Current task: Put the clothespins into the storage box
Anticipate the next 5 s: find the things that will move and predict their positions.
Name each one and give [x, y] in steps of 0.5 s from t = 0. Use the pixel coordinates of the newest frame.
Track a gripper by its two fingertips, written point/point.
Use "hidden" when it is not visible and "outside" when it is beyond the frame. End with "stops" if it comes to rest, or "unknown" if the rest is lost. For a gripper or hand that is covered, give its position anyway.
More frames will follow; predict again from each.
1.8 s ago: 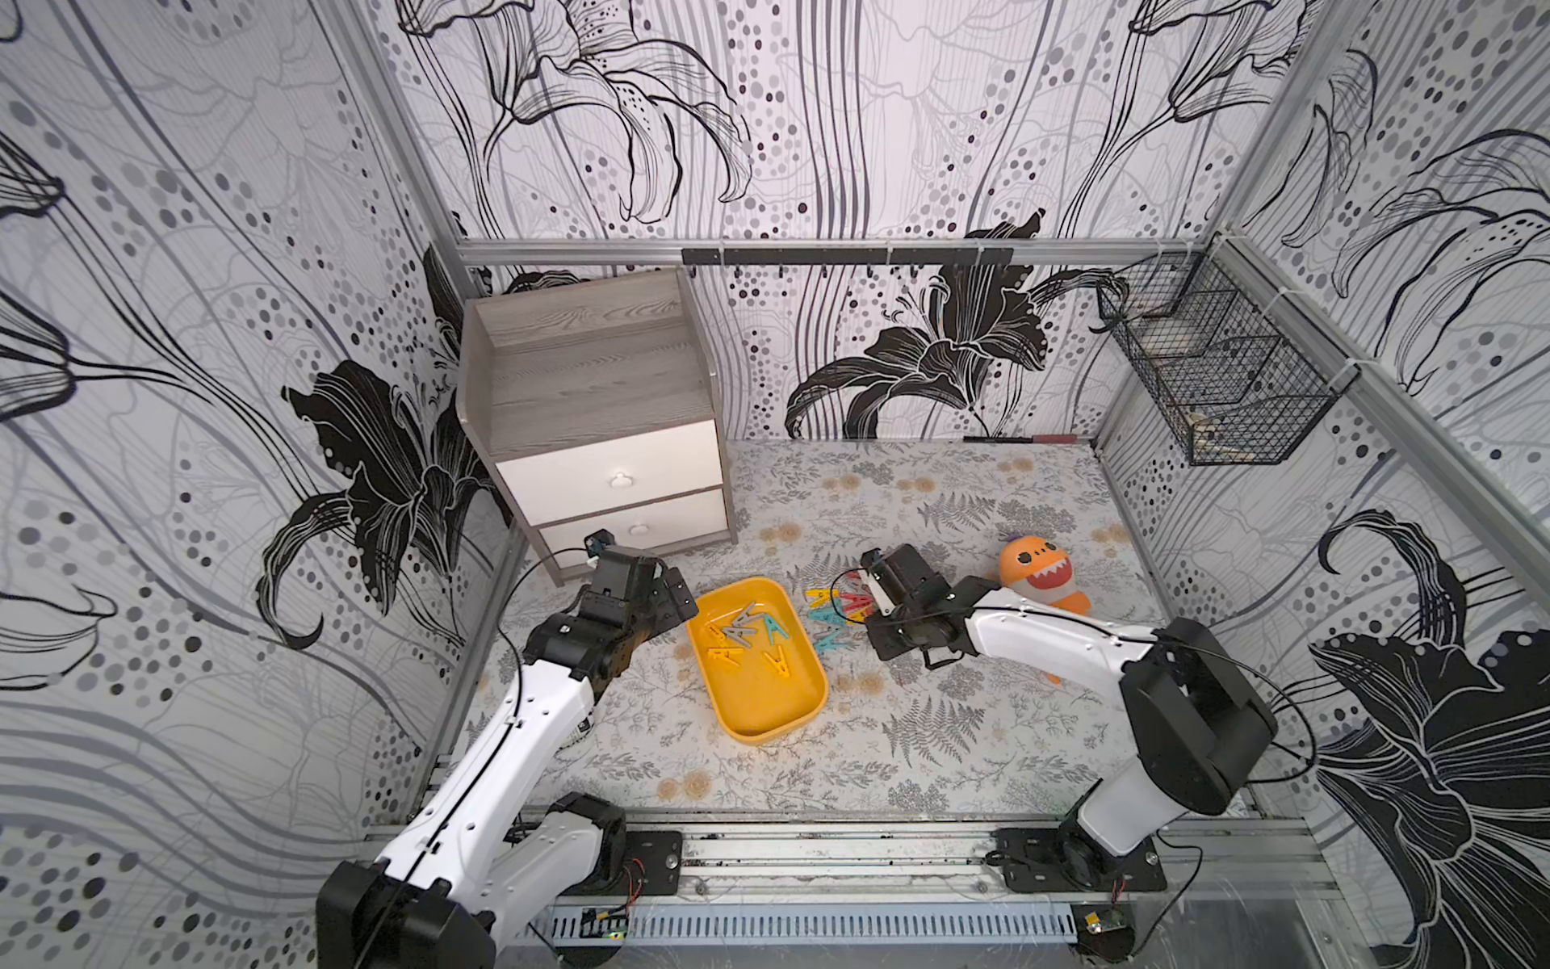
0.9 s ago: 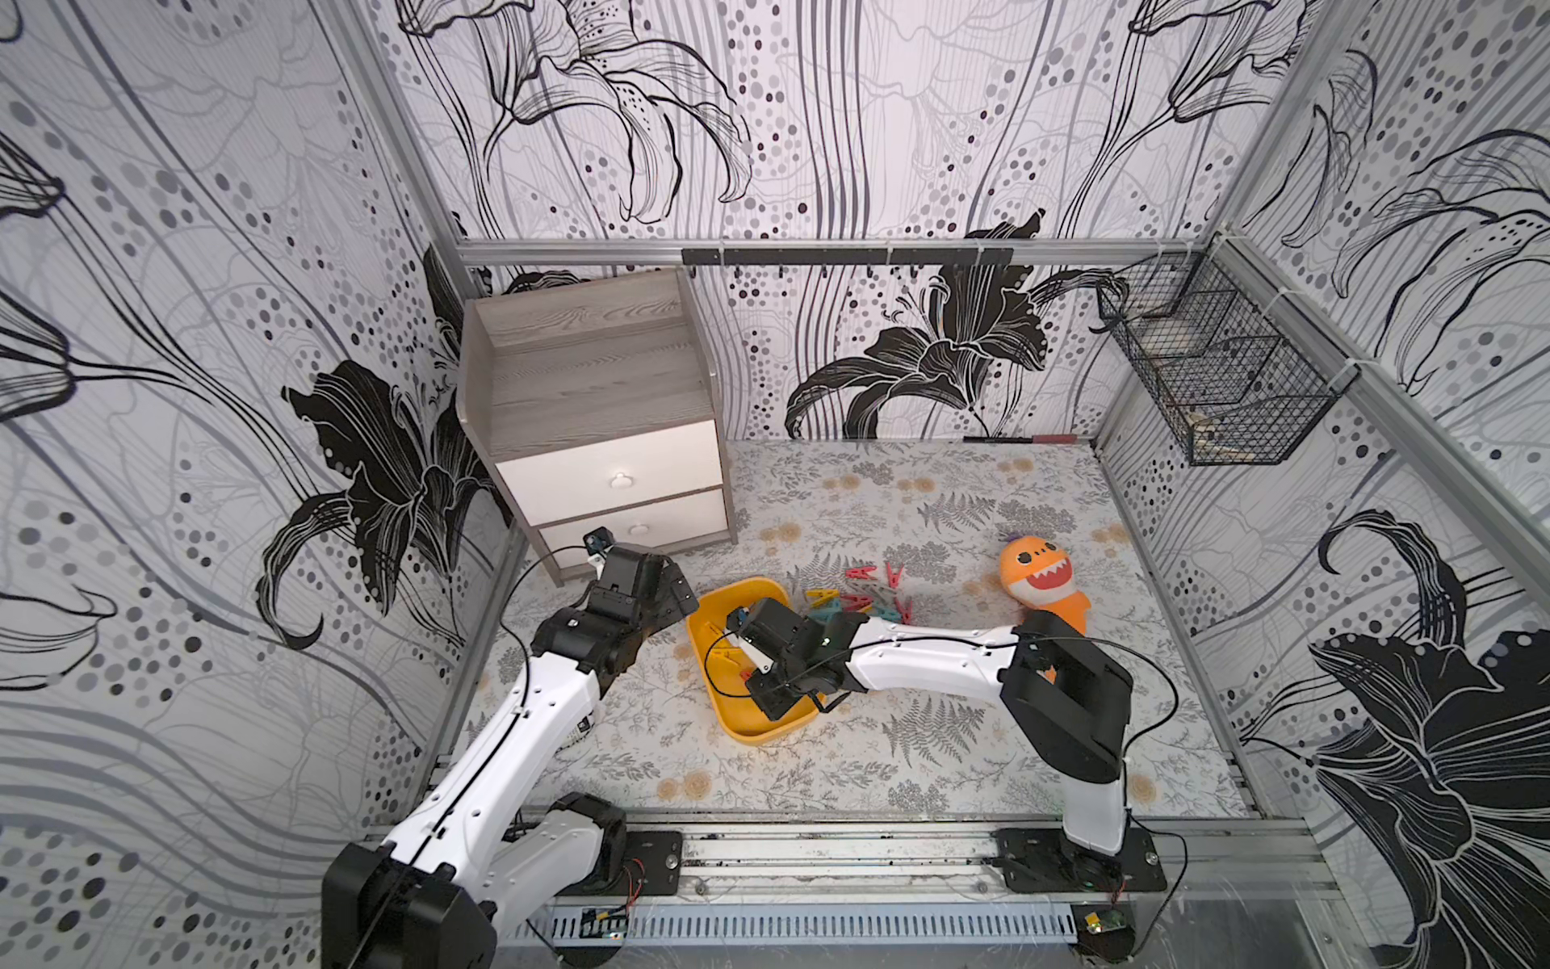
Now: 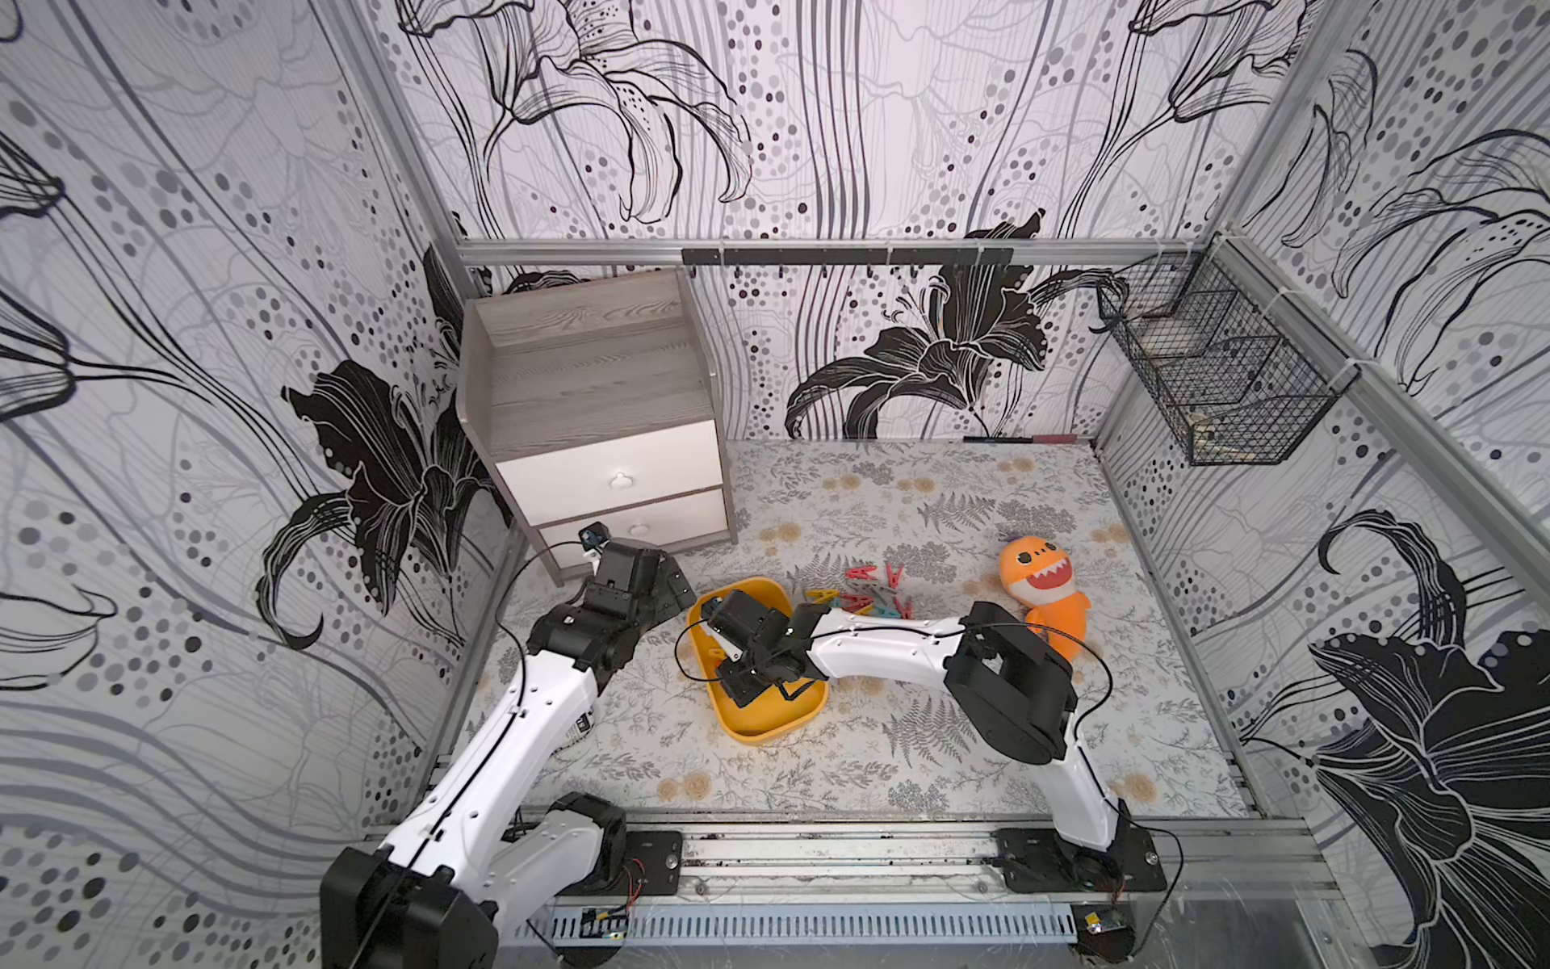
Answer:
teal clothespin: hidden [826, 644] hidden hidden [826, 644] [826, 644] [826, 644] [826, 644] [824, 626] [779, 620] [731, 640]
robot's right gripper: [728, 685]/[737, 678] [799, 621]/[810, 616] [814, 641]/[818, 639] [792, 652]/[799, 647] [828, 632]/[845, 617] [829, 639]/[843, 627] [825, 655]/[836, 645] [829, 660]/[839, 651] [832, 652]/[834, 651] [802, 628]/[802, 627] [743, 669]/[744, 668]

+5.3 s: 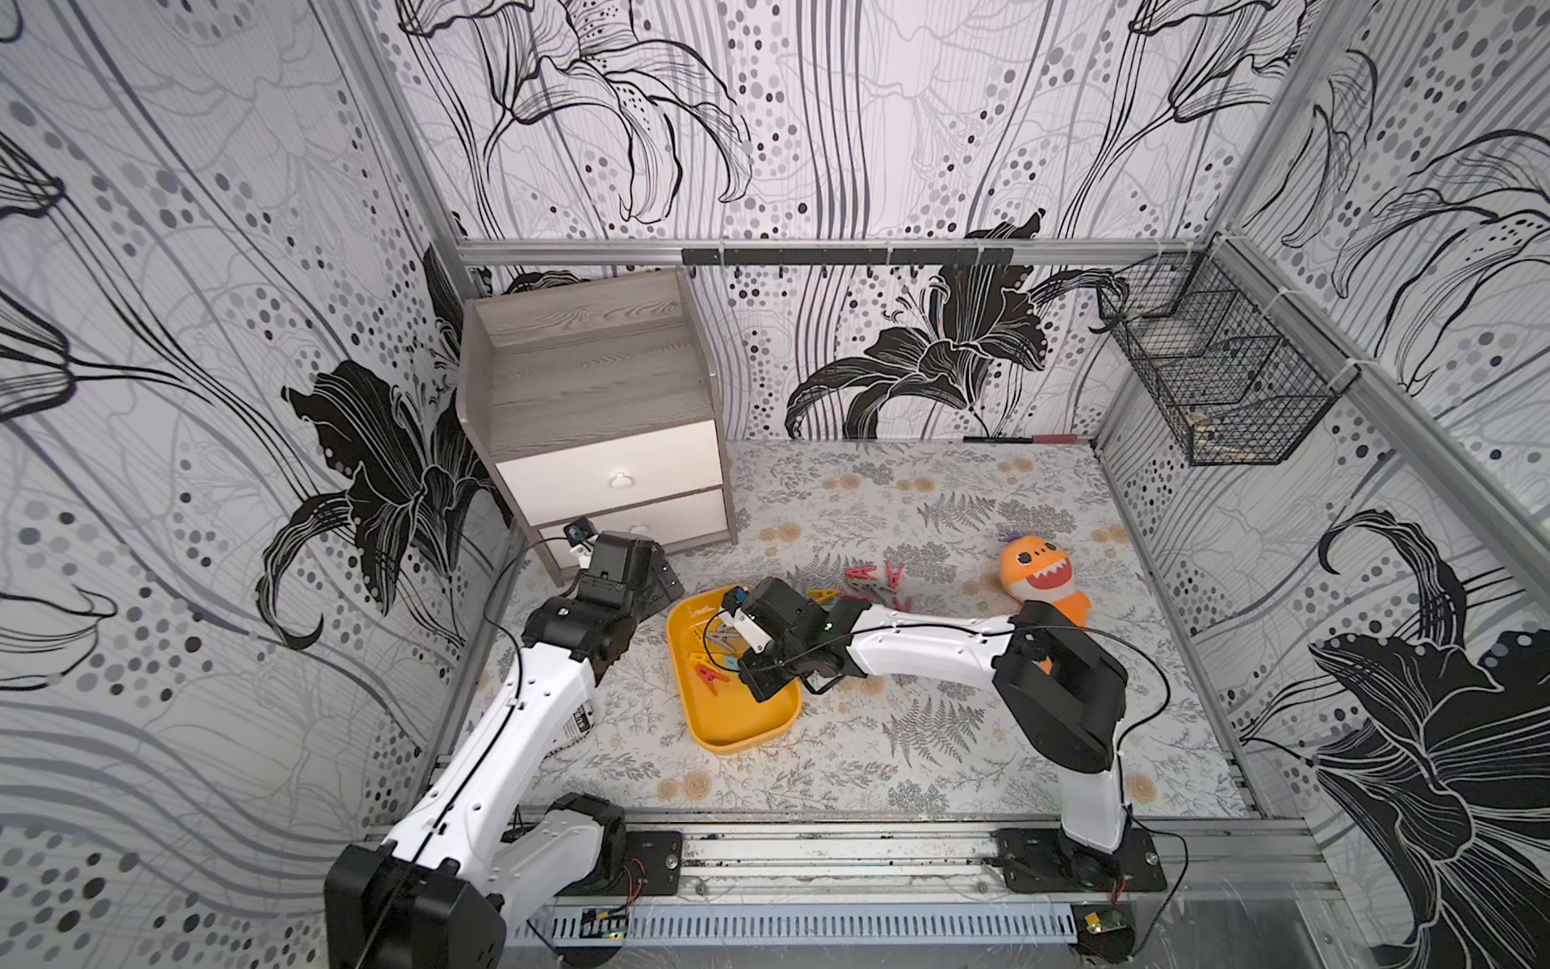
robot's right gripper: [743, 678]/[744, 677] [731, 676]/[732, 675] [721, 675]/[728, 671] [783, 602]/[798, 595] [833, 623]/[848, 617] [831, 627]/[845, 622] [820, 638]/[835, 632] [815, 645]/[830, 638] [819, 642]/[826, 639] [737, 653]/[743, 648] [723, 703]/[729, 697]

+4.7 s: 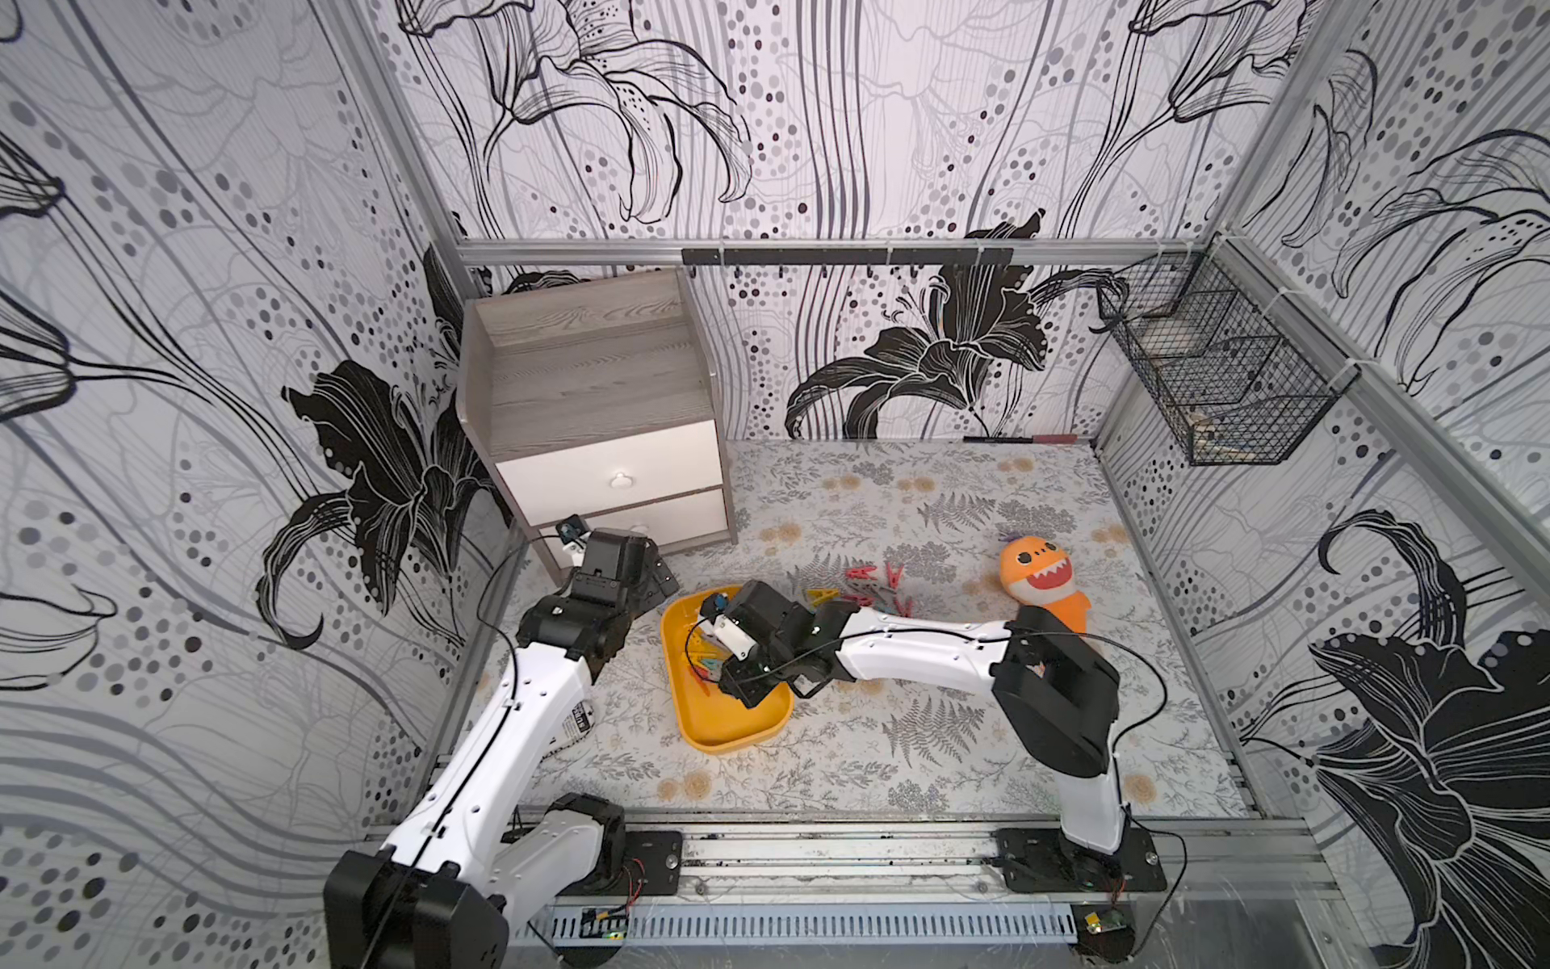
robot's right gripper: [723, 687]/[729, 681] [717, 699]/[728, 690] [735, 659]/[748, 649] [803, 618]/[820, 610] [814, 626]/[828, 620] [815, 627]/[822, 624] [814, 634]/[822, 630] [813, 626]/[816, 624] [729, 688]/[731, 686] [737, 697]/[739, 694] [740, 690]/[746, 687]

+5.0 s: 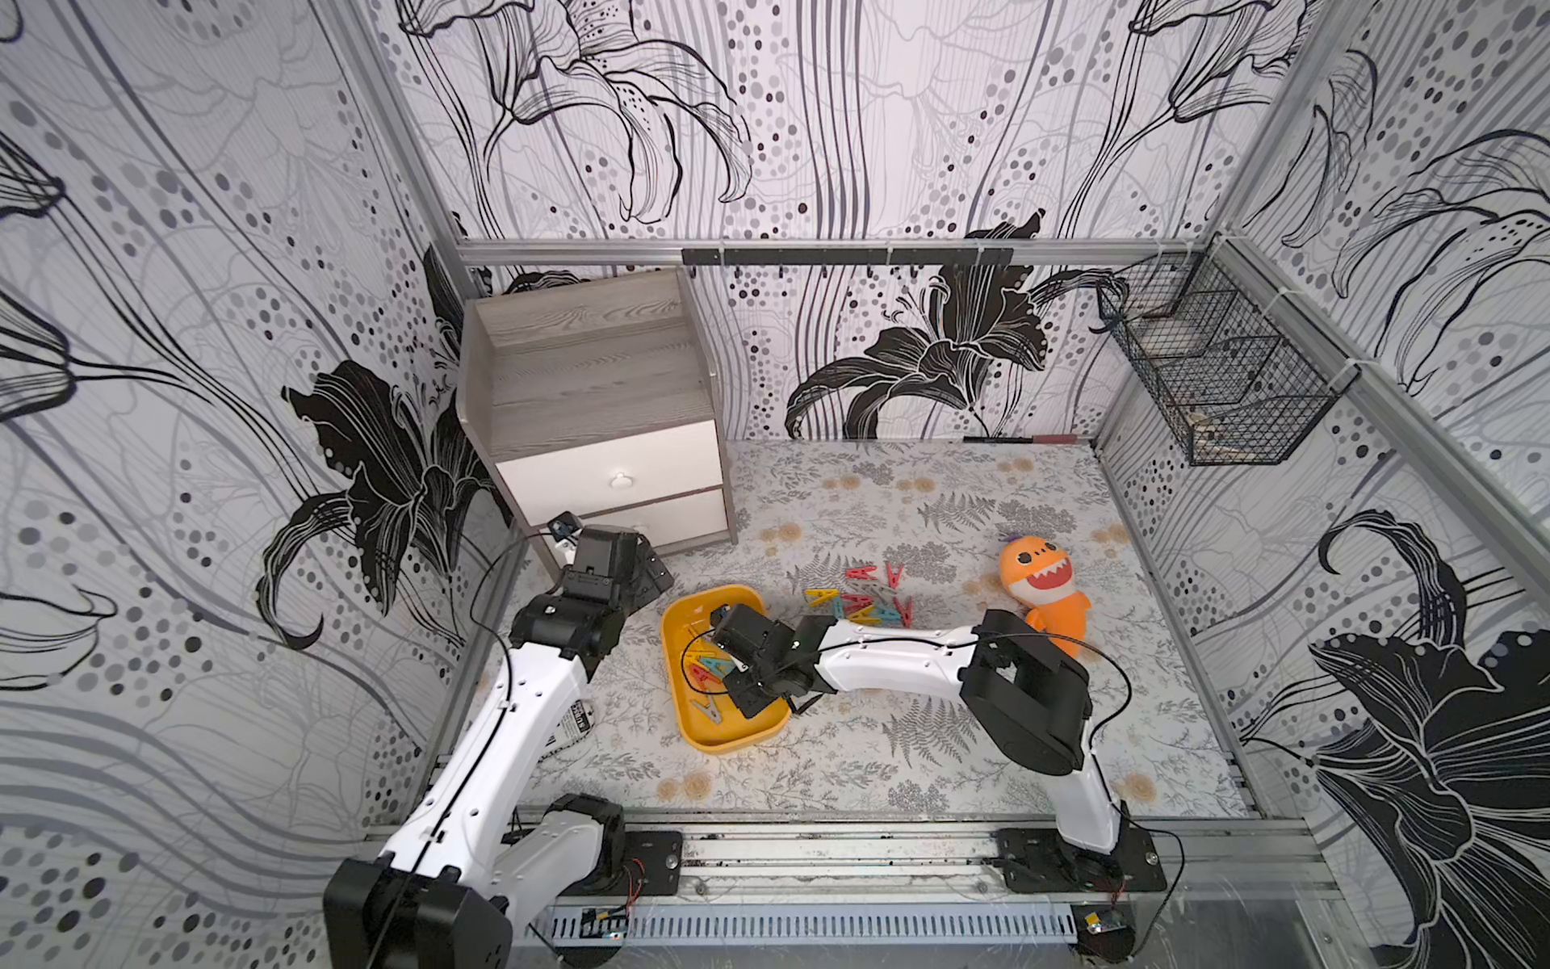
teal clothespin: [831, 608] hidden hidden hidden hidden hidden [811, 589] [714, 700] [700, 719] [711, 735] [714, 736]
robot's left gripper: [594, 597]/[650, 563] [594, 597]/[650, 563] [609, 611]/[665, 582] [619, 621]/[676, 594] [619, 621]/[676, 594] [620, 621]/[676, 594] [622, 616]/[679, 590] [618, 604]/[675, 577] [609, 604]/[665, 575] [605, 604]/[661, 574] [611, 620]/[667, 591]
robot's right gripper: [741, 690]/[746, 687] [734, 679]/[746, 671] [836, 613]/[853, 609] [836, 617]/[854, 612] [830, 615]/[846, 611] [834, 615]/[841, 613] [815, 599]/[822, 597] [717, 713]/[722, 708] [703, 725]/[708, 720] [712, 728]/[722, 718] [762, 650]/[777, 639]

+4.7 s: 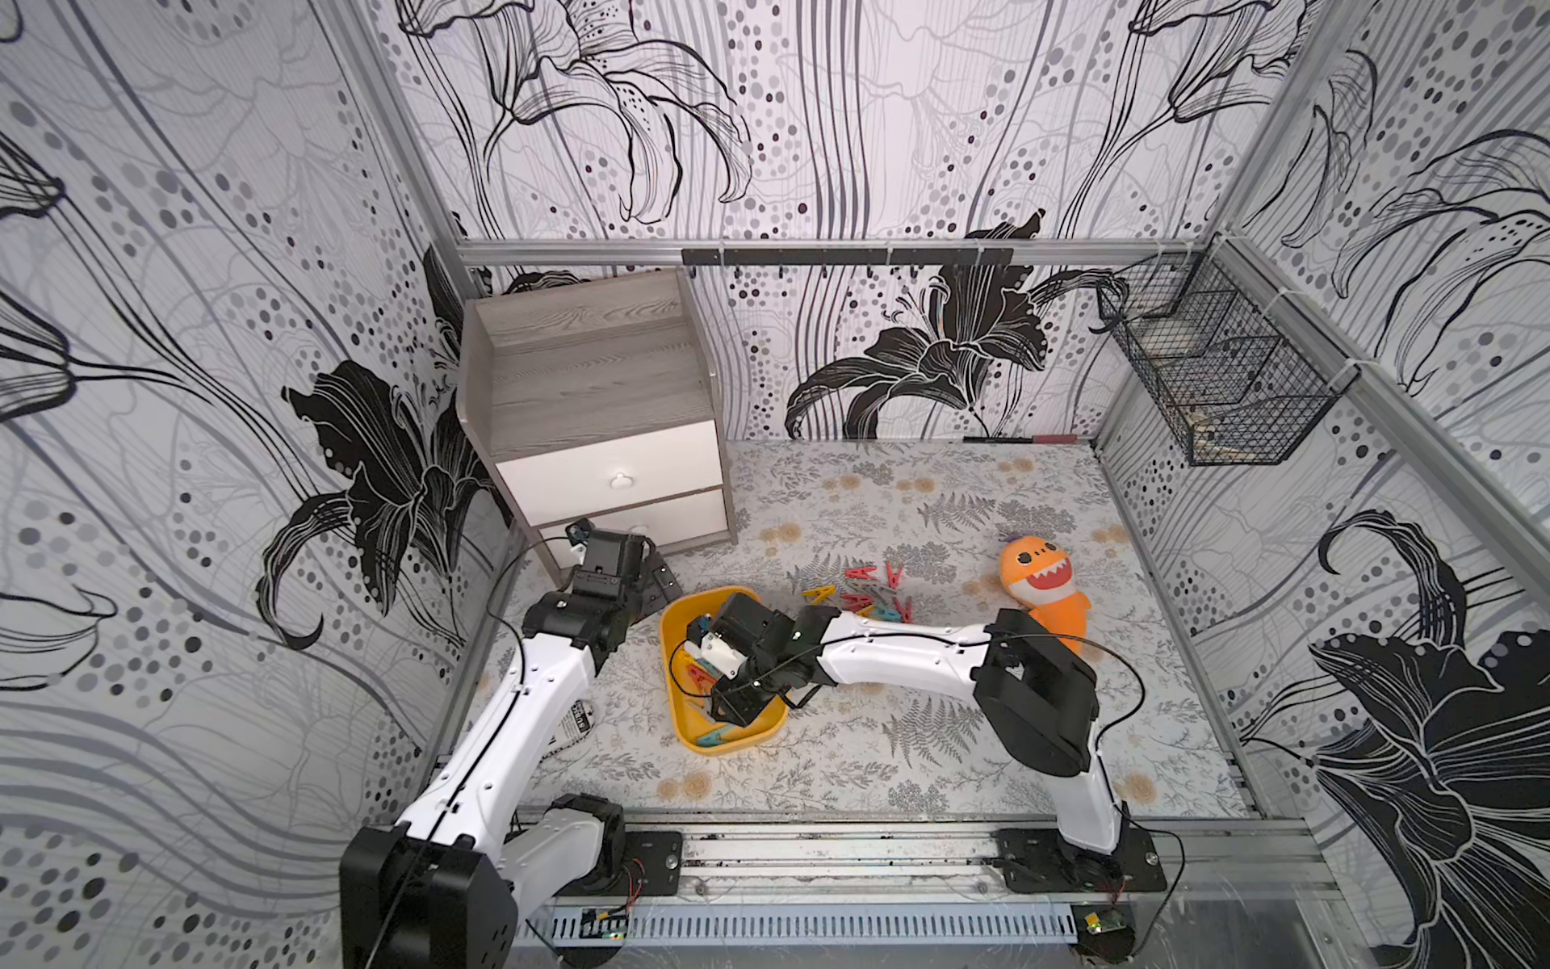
yellow clothespin: hidden hidden [860, 618] [855, 621] [842, 630] [835, 636] [832, 642] [813, 644] [779, 642] hidden hidden
robot's left gripper: [605, 605]/[661, 575] [622, 629]/[679, 603] [626, 630]/[683, 604] [626, 629]/[683, 604] [626, 629]/[683, 603] [625, 621]/[682, 595] [625, 615]/[682, 589] [625, 614]/[682, 588] [621, 611]/[678, 585] [606, 608]/[663, 579] [598, 601]/[654, 570]
robot's right gripper: [716, 715]/[728, 703] [819, 622]/[837, 614] [854, 622]/[873, 616] [848, 615]/[868, 609] [837, 630]/[854, 624] [821, 640]/[839, 633] [829, 657]/[846, 646] [838, 654]/[839, 653] [795, 639]/[797, 638] [739, 720]/[740, 719] [742, 732]/[744, 728]

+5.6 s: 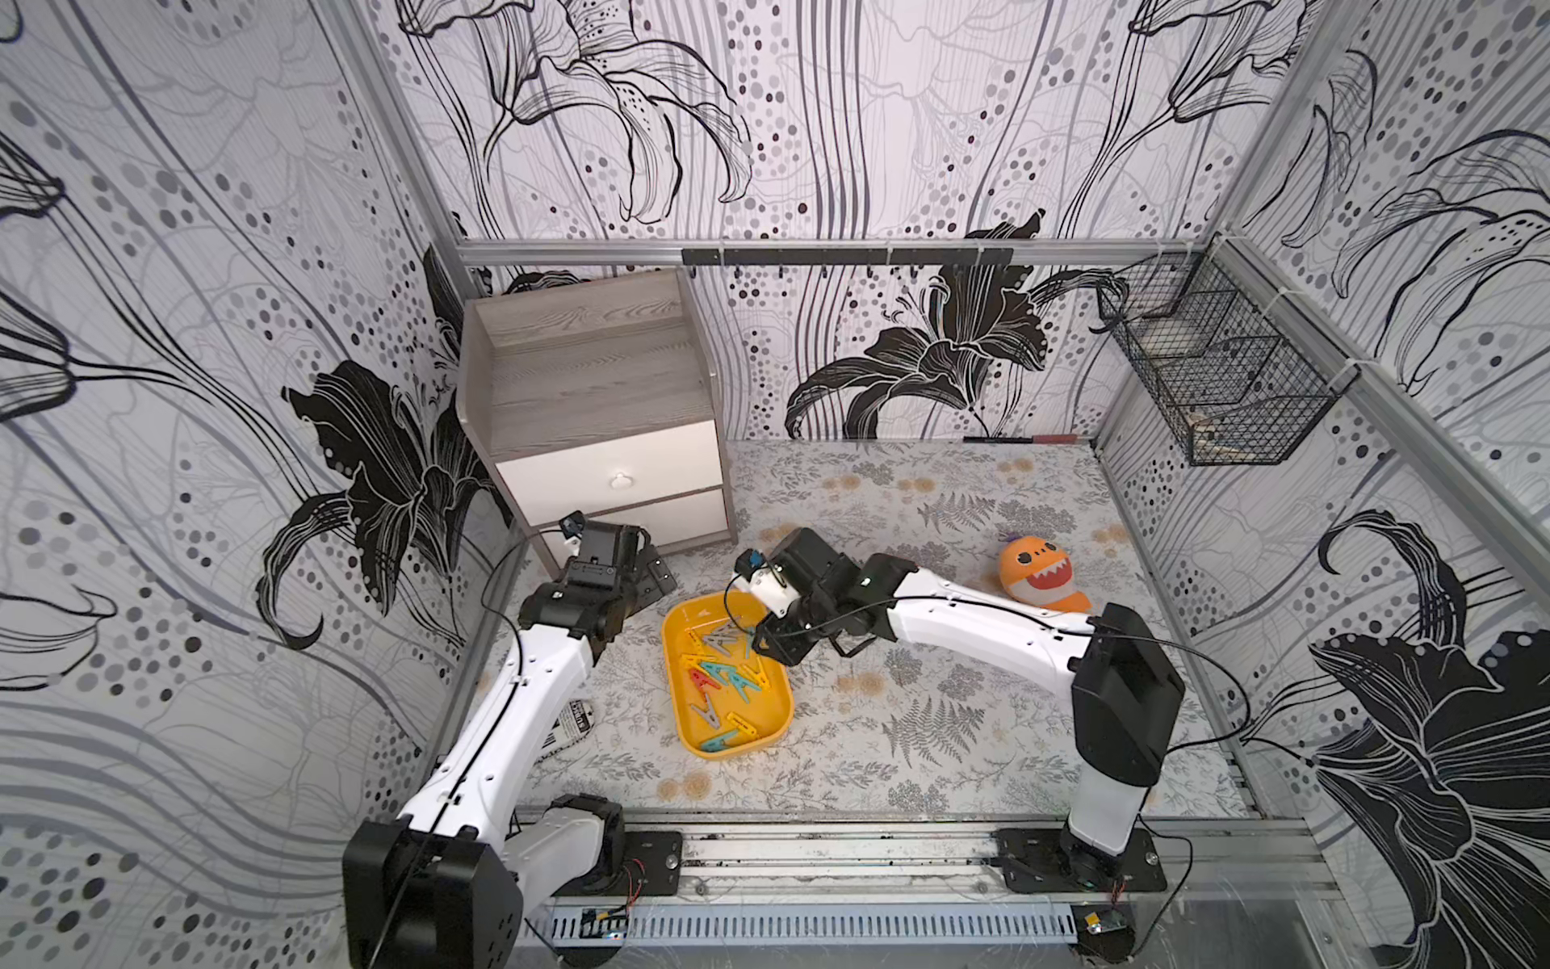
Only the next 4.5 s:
yellow storage box: [727, 673] [729, 675] [745, 679] [784, 663] stops
red clothespin: [702, 683] [703, 686] [714, 691] [753, 675] stops
teal clothespin: [717, 673] [717, 675] [728, 677] [765, 663] stops
gray clothespin: [710, 715] [712, 717] [728, 720] [765, 704] stops
teal clothespin: [741, 686] [743, 687] [760, 687] [799, 673] stops
teal clothespin: [719, 741] [724, 743] [751, 744] [794, 726] stops
yellow clothespin: [748, 722] [752, 722] [775, 719] [816, 700] stops
robot's right gripper: [755, 651]/[768, 637] [765, 641]/[784, 628] [775, 644]/[781, 640] [826, 636]/[835, 631] [877, 579]/[897, 576] [910, 601]/[925, 602] [911, 598]/[917, 599] [916, 578]/[918, 578] [792, 601]/[794, 600] [790, 625]/[792, 625]

